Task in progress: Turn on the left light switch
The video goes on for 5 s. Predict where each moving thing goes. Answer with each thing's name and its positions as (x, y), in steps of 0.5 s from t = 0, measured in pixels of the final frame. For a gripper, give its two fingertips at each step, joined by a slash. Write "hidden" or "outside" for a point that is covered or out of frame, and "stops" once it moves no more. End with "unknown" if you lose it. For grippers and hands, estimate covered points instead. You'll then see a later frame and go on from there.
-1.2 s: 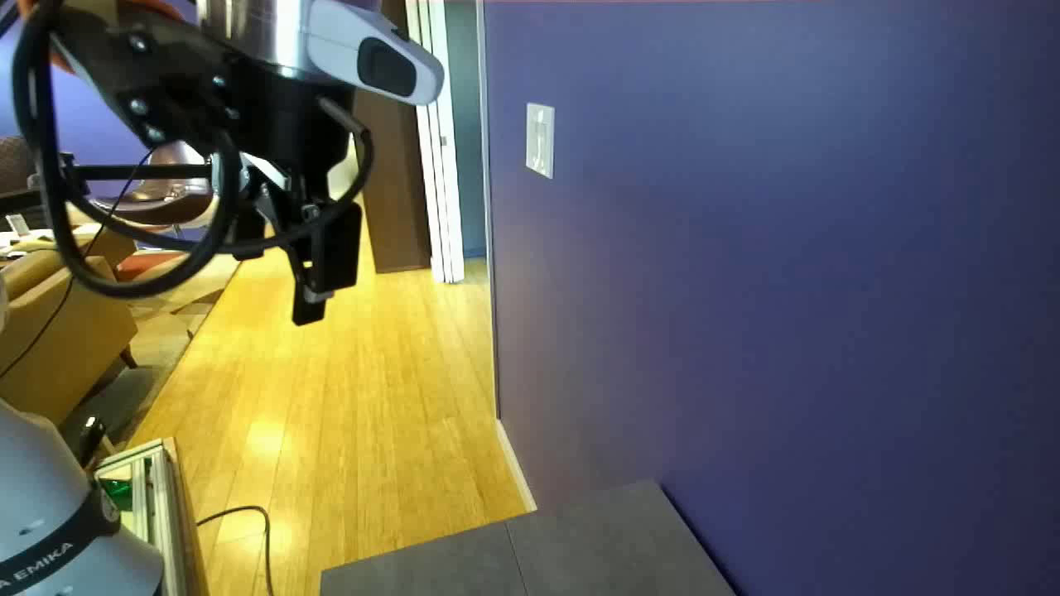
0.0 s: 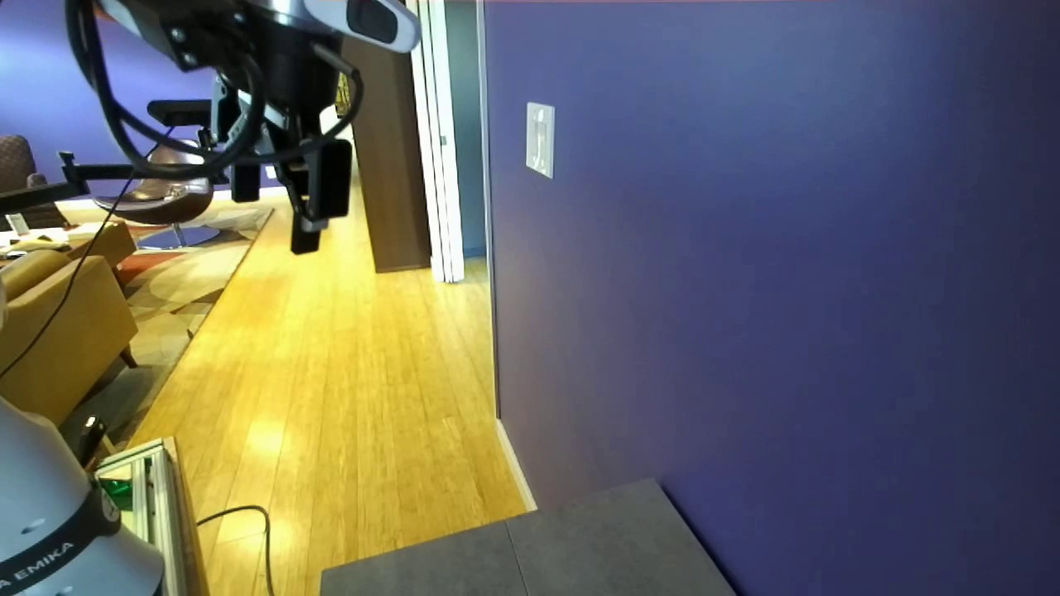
gripper: (304, 255)/(251, 209) (266, 162)/(232, 113) (340, 128)/(318, 97) (391, 133)/(383, 112) (417, 134)/(412, 117) (416, 129)/(410, 112) (445, 123)/(441, 114) (472, 117)/(472, 117) (494, 124)/(493, 124) (513, 131)/(513, 130) (523, 130)/(523, 130)

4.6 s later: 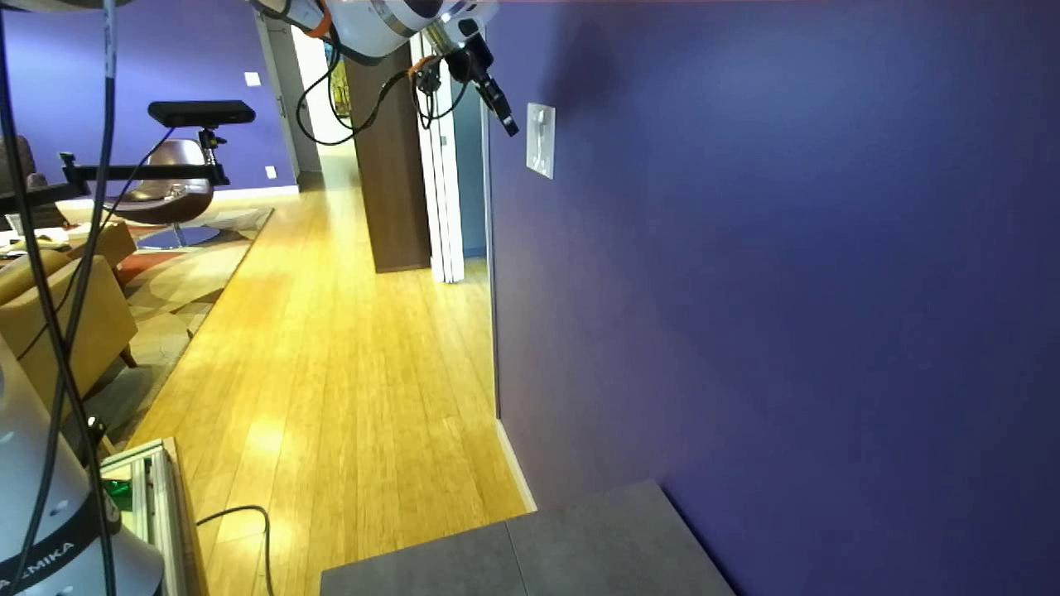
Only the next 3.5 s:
gripper: (515, 130)/(515, 130) (524, 131)/(524, 131) (528, 132)/(528, 132) (529, 131)/(529, 131) (491, 143)/(491, 143) (472, 124)/(460, 124) (462, 92)/(432, 95) (431, 85)/(398, 83)

